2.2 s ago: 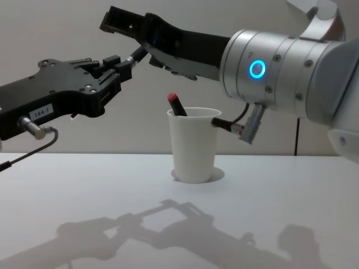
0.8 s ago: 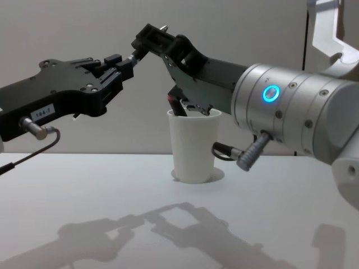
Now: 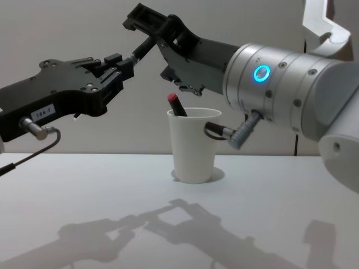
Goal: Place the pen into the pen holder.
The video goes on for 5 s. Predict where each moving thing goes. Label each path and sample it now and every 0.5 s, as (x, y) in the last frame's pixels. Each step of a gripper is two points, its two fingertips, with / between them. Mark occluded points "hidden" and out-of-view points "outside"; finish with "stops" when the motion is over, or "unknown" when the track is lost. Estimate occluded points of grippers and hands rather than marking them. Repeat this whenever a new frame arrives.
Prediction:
black pen with silver tip: (121, 73) (121, 73) (121, 73) (121, 73) (121, 72) (122, 72) (124, 75) (127, 80) (129, 77) (154, 55) (198, 35)
left gripper: (119, 59)/(131, 66) (119, 59)/(131, 66) (119, 59)/(131, 66) (119, 59)/(131, 66) (120, 59)/(131, 66) (120, 60)/(132, 66) (119, 59)/(132, 66) (114, 56)/(139, 68) (107, 54)/(148, 74) stops
right gripper: (127, 24)/(164, 75) (123, 27)/(158, 74) (119, 30)/(153, 73) (120, 36)/(146, 69) (127, 44)/(140, 61) (129, 47)/(138, 58) (130, 48)/(138, 59) (130, 49)/(139, 60) (132, 47)/(141, 57) (159, 26)/(167, 37) (202, 7)/(210, 18)

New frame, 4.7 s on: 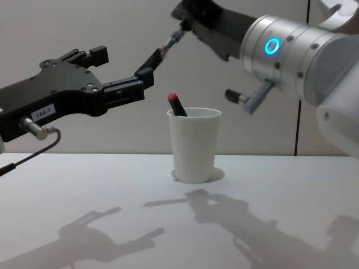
black pen with silver tip: (170, 43) (217, 29) (232, 24) (226, 37) (217, 48) (208, 56) (201, 55) (201, 55) (204, 92) (206, 130) (207, 137)
right gripper: (175, 13)/(183, 25) (220, 3)/(228, 13) (234, 0)/(241, 10) (227, 12)/(235, 21) (216, 25)/(224, 32) (205, 34)/(213, 41) (195, 35)/(204, 41) (192, 37)/(203, 41) (189, 35)/(208, 43) (185, 33)/(214, 45) (199, 39)/(234, 50)

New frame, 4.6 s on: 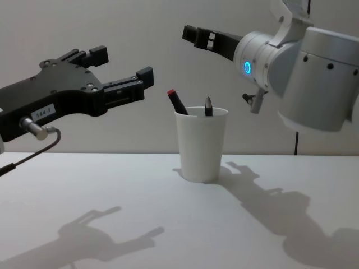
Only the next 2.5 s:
left gripper: (105, 53)/(150, 76) (105, 54)/(151, 76) (105, 54)/(151, 76) (105, 54)/(151, 77) (110, 76)/(158, 95) (112, 97)/(160, 115)
right gripper: (185, 32)/(215, 45) (203, 41)/(239, 51) (222, 50)/(264, 56) (240, 58)/(288, 62) (261, 81)/(310, 81) (285, 105)/(336, 103)

